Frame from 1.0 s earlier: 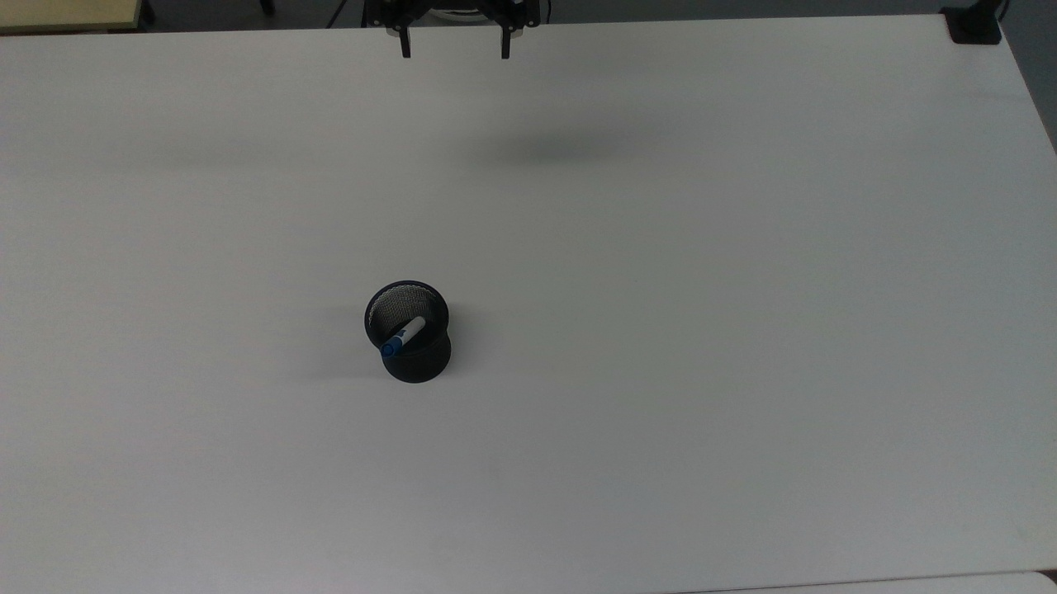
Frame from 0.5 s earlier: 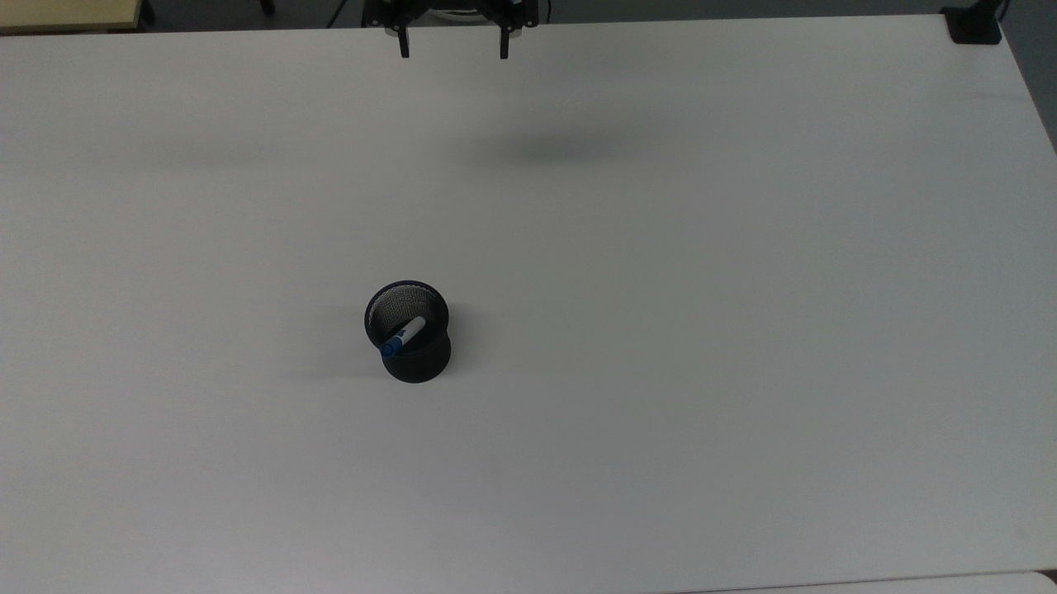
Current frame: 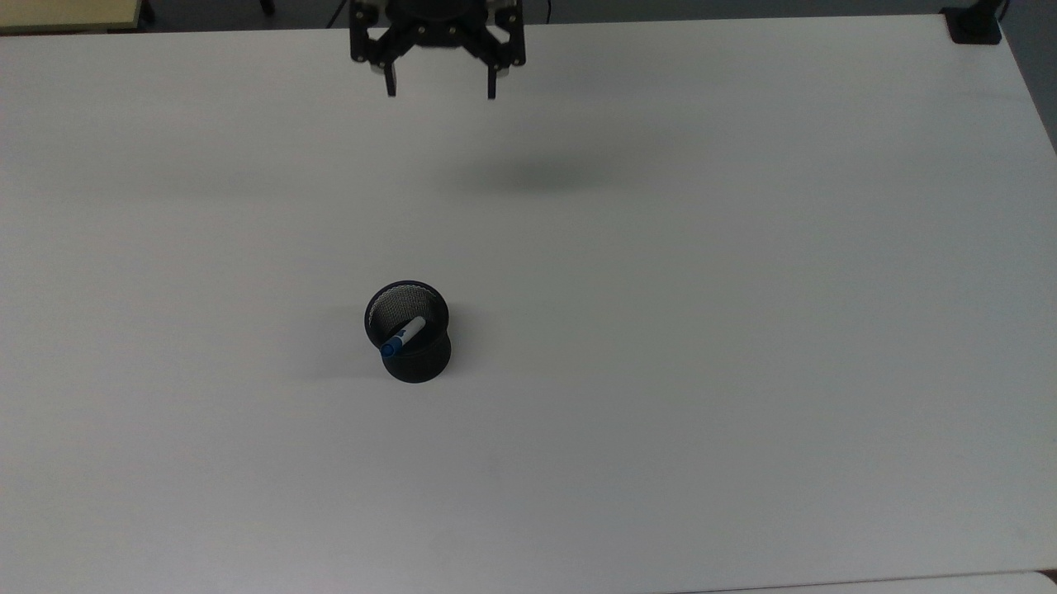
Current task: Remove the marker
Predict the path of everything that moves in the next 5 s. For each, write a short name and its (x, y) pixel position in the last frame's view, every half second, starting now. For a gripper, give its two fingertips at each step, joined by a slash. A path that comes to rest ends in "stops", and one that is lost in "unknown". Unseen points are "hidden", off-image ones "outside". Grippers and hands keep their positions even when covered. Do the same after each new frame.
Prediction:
white marker with blue cap: (405, 335) (405, 335) (405, 335) (405, 335) (404, 335) (401, 330) (388, 294) (463, 253) (521, 257) (545, 285) (581, 293)
gripper: (396, 92)/(486, 95) (356, 229)/(446, 238) (336, 321)/(416, 337) (363, 367)/(401, 376) (373, 372)/(392, 376) (374, 372)/(388, 375) (351, 330)/(366, 333) (437, 291)/(453, 293) (511, 307)/(525, 308) (531, 327)/(550, 328) (511, 317)/(589, 323)

